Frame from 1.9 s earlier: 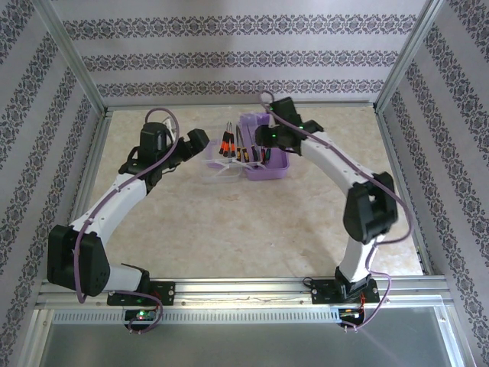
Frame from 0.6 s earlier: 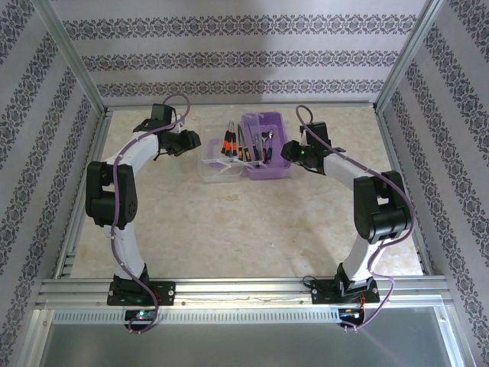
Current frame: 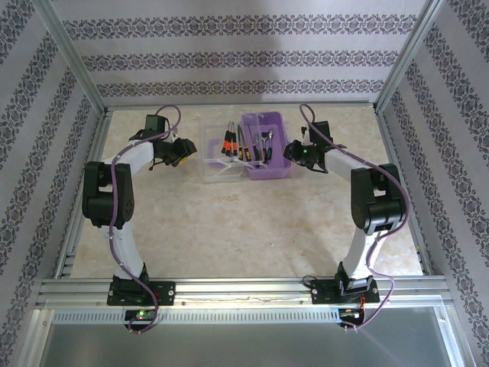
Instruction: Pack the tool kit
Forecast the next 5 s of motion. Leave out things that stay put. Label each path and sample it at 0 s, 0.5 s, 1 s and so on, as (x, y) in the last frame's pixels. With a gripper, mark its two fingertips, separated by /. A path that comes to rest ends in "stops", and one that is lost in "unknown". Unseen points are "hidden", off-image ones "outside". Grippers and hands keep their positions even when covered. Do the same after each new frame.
robot's left gripper: (186, 158)/(194, 152) (186, 169)/(194, 162) (188, 166)/(192, 163) (191, 165)/(192, 164) (191, 163)/(191, 163) (186, 158)/(186, 158) (187, 149)/(187, 149) (202, 139)/(202, 139) (232, 144)/(232, 144) (236, 147)/(236, 147) (242, 152)/(242, 152)
robot's right gripper: (285, 153)/(289, 155) (278, 162)/(281, 163) (288, 156)/(293, 158) (292, 164)/(296, 167) (282, 168)/(286, 171) (277, 168)/(280, 171) (272, 169)/(276, 172) (268, 170)/(271, 173) (264, 169)/(268, 172) (264, 169)/(267, 172) (271, 165)/(274, 168)

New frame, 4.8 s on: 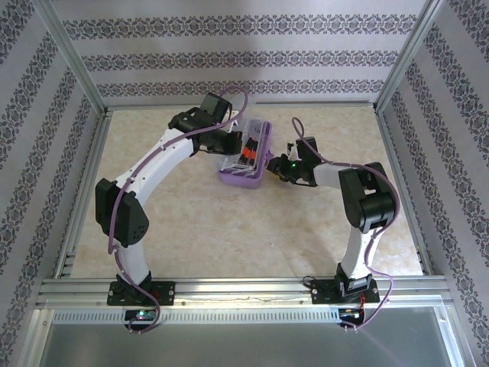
purple toolbox with clear lid: (244, 148) (245, 151) (245, 151) (245, 151) (245, 151) (245, 151) (245, 151) (238, 163) (235, 167) stops
robot's left gripper: (239, 149)/(239, 149) (247, 157)/(247, 157) (236, 141)/(256, 145) (218, 125)/(245, 129) (219, 128)/(245, 132) (220, 130)/(246, 135) (223, 138)/(245, 142) (216, 155)/(237, 157) (210, 156)/(236, 159) (213, 155)/(236, 159) (213, 154)/(230, 157)
robot's right gripper: (267, 168)/(271, 171) (272, 163)/(276, 166) (279, 170)/(285, 174) (276, 175)/(290, 179) (278, 171)/(293, 176) (283, 172)/(298, 178) (283, 173)/(298, 179) (283, 173)/(297, 180) (283, 173)/(297, 180) (283, 173)/(297, 179) (276, 175)/(290, 181)

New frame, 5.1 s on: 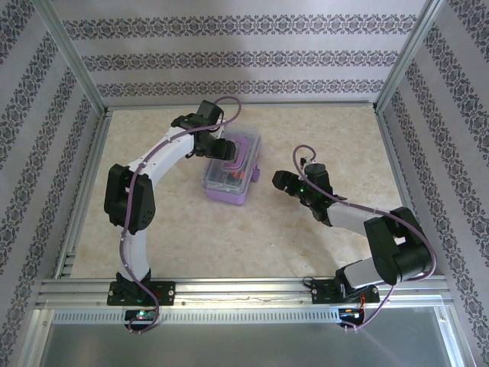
purple toolbox with clear lid: (232, 165) (228, 159) (226, 157) (224, 156) stops
robot's left gripper: (211, 153)/(229, 156) (205, 149)/(221, 149) (203, 148)/(219, 147) (202, 148)/(218, 147) (201, 148)/(216, 147) (200, 147)/(216, 146) (200, 147)/(216, 146) (201, 147)/(216, 146) (201, 148)/(217, 147) stops
robot's right gripper: (275, 176)/(289, 181) (261, 167)/(273, 173) (253, 163)/(263, 171) (247, 156)/(254, 166) (247, 153)/(251, 163) (251, 152)/(255, 161) (249, 145)/(252, 152) (243, 144)/(247, 151) stops

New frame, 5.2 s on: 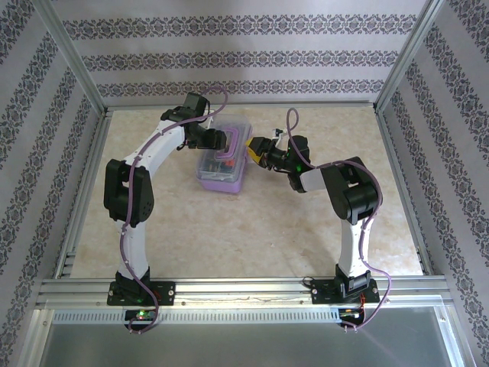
robot's right gripper: (246, 143)/(248, 150) (244, 139)/(246, 146) (248, 133)/(250, 140) (261, 140)/(264, 148) (253, 154)/(257, 164) (247, 151)/(251, 162) (244, 147)/(246, 159) (245, 146)/(247, 157) (248, 147)/(250, 157) stops

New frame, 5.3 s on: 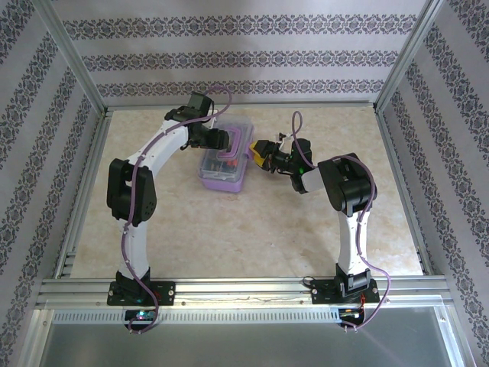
purple toolbox with clear lid: (226, 154) (226, 154) (226, 154) (226, 154) (226, 154) (226, 154) (228, 154) (228, 154) (227, 154) (233, 155) (243, 157)
robot's left gripper: (207, 146)/(224, 147) (207, 147)/(224, 148) (207, 147)/(224, 148) (207, 147)/(224, 147) (207, 146)/(224, 147) (207, 146)/(224, 147) (209, 146)/(226, 148) (209, 146)/(226, 148) (209, 146)/(226, 148) (210, 145)/(227, 146) (223, 149)/(241, 148)
robot's right gripper: (250, 146)/(252, 154) (251, 149)/(252, 157) (251, 150)/(253, 157) (253, 152)/(256, 160) (255, 156)/(258, 164) (260, 157)/(261, 158) (255, 155)/(255, 155) (253, 155)/(253, 156) (251, 155)/(251, 155) (273, 168)/(276, 172) (284, 167)/(288, 172)

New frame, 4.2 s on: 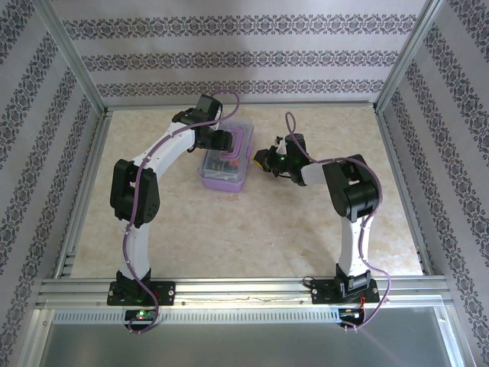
purple toolbox with clear lid: (227, 154) (237, 156) (247, 158) (250, 159) stops
robot's left gripper: (209, 146)/(226, 148) (214, 145)/(232, 147) (228, 150)/(245, 149) (230, 152)/(250, 150) (227, 142)/(253, 141) (174, 171)/(203, 175) (151, 174)/(179, 177) (145, 174)/(172, 175) (140, 171)/(167, 170) stops
robot's right gripper: (253, 158)/(253, 159) (278, 170)/(282, 174) (287, 169)/(292, 174) (290, 169)/(296, 173) (287, 150)/(303, 161) (289, 151)/(310, 155) (292, 164)/(317, 157) (302, 180)/(328, 174) (307, 175)/(334, 170) (318, 162)/(344, 162) (315, 163)/(341, 163)

